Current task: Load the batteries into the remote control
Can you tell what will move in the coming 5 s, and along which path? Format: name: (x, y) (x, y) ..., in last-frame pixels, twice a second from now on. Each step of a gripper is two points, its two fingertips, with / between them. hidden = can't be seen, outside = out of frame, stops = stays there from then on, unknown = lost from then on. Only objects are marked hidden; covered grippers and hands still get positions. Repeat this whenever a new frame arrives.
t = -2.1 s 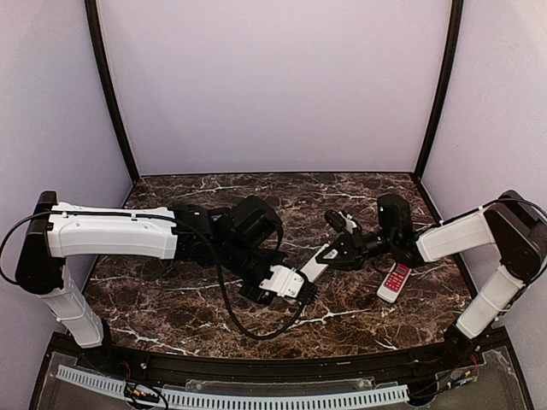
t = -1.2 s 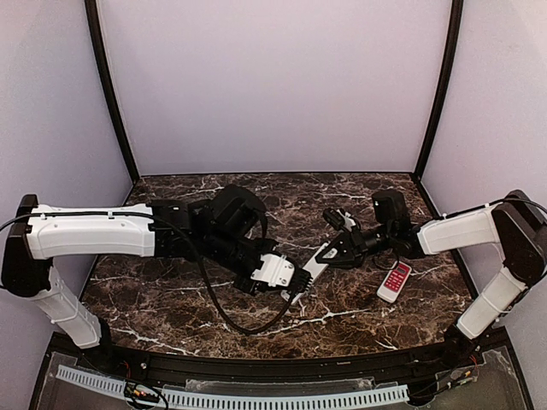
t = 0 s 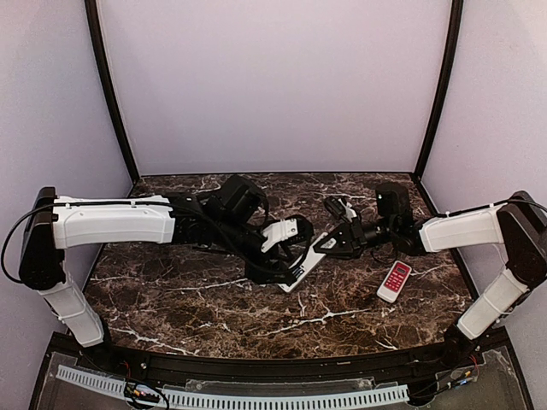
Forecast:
white remote control: (304, 262) (308, 259) (313, 255) (317, 252) (327, 243) (331, 242) (334, 242) (335, 242) (335, 243) (336, 247) (335, 252)
left gripper: (290, 281)/(294, 276) (289, 278)/(293, 273) (289, 275)/(293, 270) (288, 272)/(292, 268) (282, 257)/(286, 252) (269, 273)/(278, 263) (259, 288)/(271, 275) (260, 287)/(272, 275) (261, 286)/(273, 274) (259, 283)/(271, 271) (258, 278)/(270, 266)
right gripper: (314, 246)/(319, 253) (318, 243)/(323, 250) (322, 240)/(327, 247) (326, 237)/(331, 244) (336, 230)/(341, 236) (340, 229)/(345, 236) (343, 230)/(348, 237) (344, 230)/(349, 237) (344, 231)/(349, 237) (344, 235)/(349, 242) (344, 240)/(349, 247)

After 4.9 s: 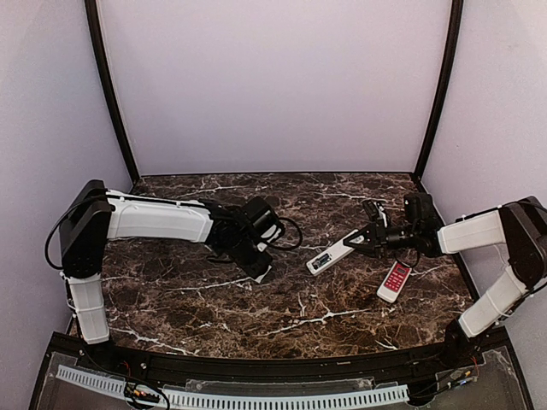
white remote control: (335, 252) (335, 252) (336, 252) (335, 254) (332, 256) (326, 258) (315, 260) (310, 261) (310, 263) stops
small white battery cover: (262, 273) (261, 273) (258, 273) (258, 268) (261, 259) (263, 255) hidden hidden (281, 278) stops
left gripper: (257, 278)/(270, 266) (258, 277)/(270, 265) (258, 277)/(268, 268) (258, 274)/(267, 267) (259, 265)/(268, 258) (265, 264)/(275, 258) (279, 272)/(288, 265) (285, 276)/(294, 270) stops
right gripper: (344, 240)/(349, 247) (344, 240)/(349, 247) (344, 240)/(349, 247) (343, 242)/(348, 249) (339, 244)/(344, 251) (333, 246)/(338, 253) (323, 247)/(328, 254) (318, 248)/(323, 255) (318, 250)/(323, 257) stops

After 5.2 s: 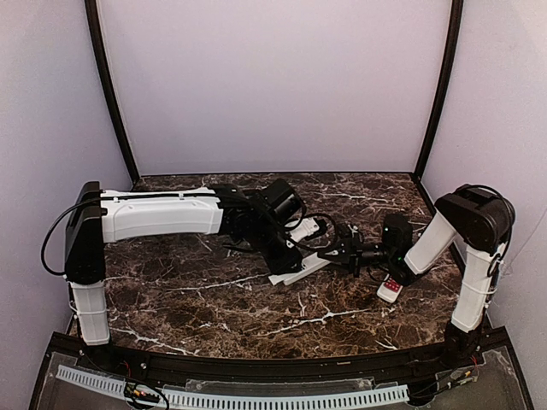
white remote control: (309, 266) (315, 257) (323, 250) (327, 253) (327, 255) (327, 256) (329, 256) (332, 255) (332, 254) (321, 256) (308, 258)
small white battery cover: (280, 277) (255, 285) (239, 290) (239, 290) (239, 290) (239, 290) hidden (268, 292) stops
left gripper: (288, 274)/(299, 269) (270, 264)/(284, 256) (243, 268)/(257, 259) (236, 291)/(250, 284) (243, 294)/(257, 287) (248, 296)/(262, 288) (262, 288)/(272, 280) (276, 276)/(282, 272) (259, 286)/(267, 281) (273, 283)/(284, 276) (291, 278)/(305, 268)
right gripper: (317, 253)/(322, 260) (324, 244)/(329, 251) (332, 238)/(337, 245) (335, 241)/(340, 248) (335, 243)/(340, 250) (335, 244)/(340, 251) (336, 244)/(341, 251) (339, 243)/(344, 250) (340, 242)/(345, 249) (328, 243)/(333, 250) (316, 245)/(321, 252)

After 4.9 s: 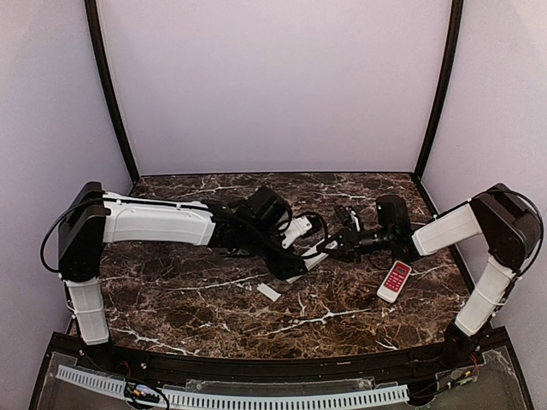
white remote control: (309, 260) (303, 255) (293, 256) (285, 259) (284, 260) (284, 260) (284, 260) (284, 260) hidden hidden hidden
left gripper: (292, 278)/(306, 269) (285, 276)/(301, 267) (277, 272)/(292, 265) (273, 272)/(287, 264) (275, 271)/(289, 262) (262, 251)/(274, 241) (231, 229)/(241, 218) (226, 238)/(237, 226) stops
right gripper: (317, 246)/(322, 253) (321, 238)/(326, 246) (339, 228)/(343, 236) (351, 225)/(355, 230) (353, 227)/(357, 232) (333, 242)/(335, 247) (287, 275)/(292, 281) (269, 293)/(276, 300) (266, 295)/(274, 302) stops

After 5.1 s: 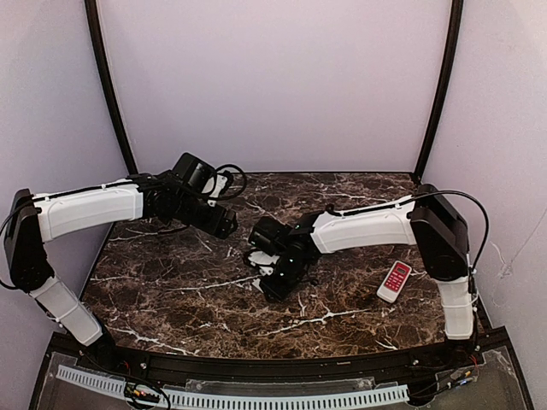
small white battery cover: (263, 288) (263, 288) (265, 287) (269, 285) (288, 221) (288, 221) (288, 221) hidden (253, 245) stops
left gripper: (226, 237)/(238, 225) (225, 237)/(236, 225) (224, 239)/(235, 228) (225, 239)/(233, 230) (237, 216)/(242, 210) (246, 213)/(253, 206) (242, 218)/(250, 209) (233, 223)/(242, 214) (222, 222)/(230, 213) (218, 227)/(224, 218) (214, 230)/(220, 222)
right gripper: (263, 295)/(272, 302) (264, 293)/(273, 300) (267, 291)/(275, 297) (278, 273)/(284, 278) (292, 236)/(296, 241) (296, 218)/(300, 223) (288, 217)/(294, 223) (278, 224)/(284, 230) (251, 245)/(258, 250) (252, 236)/(257, 240) (252, 232)/(256, 235)

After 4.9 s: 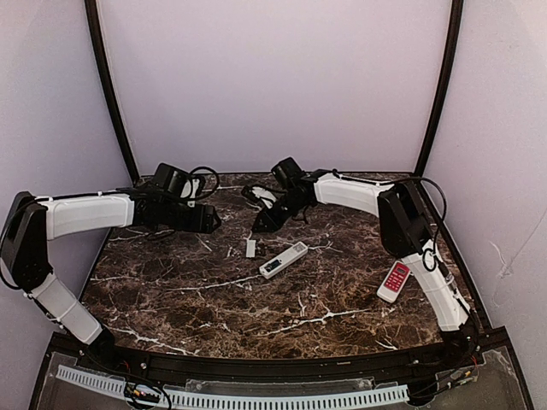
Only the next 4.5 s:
small white battery cover: (250, 249) (250, 254) (248, 265) stops
left gripper: (215, 230)/(220, 222) (212, 232)/(218, 224) (209, 241)/(214, 233) (209, 252)/(214, 245) (209, 258)/(214, 252) (214, 268)/(219, 262) (230, 275)/(233, 270) (243, 277)/(245, 272) stops
right gripper: (252, 229)/(256, 232) (252, 243)/(256, 246) (254, 256)/(259, 260) (255, 260)/(260, 264) (255, 259)/(260, 264) (254, 259)/(261, 264) (253, 259)/(260, 264) (252, 259)/(259, 264) (257, 258)/(264, 263) (261, 258)/(268, 263)

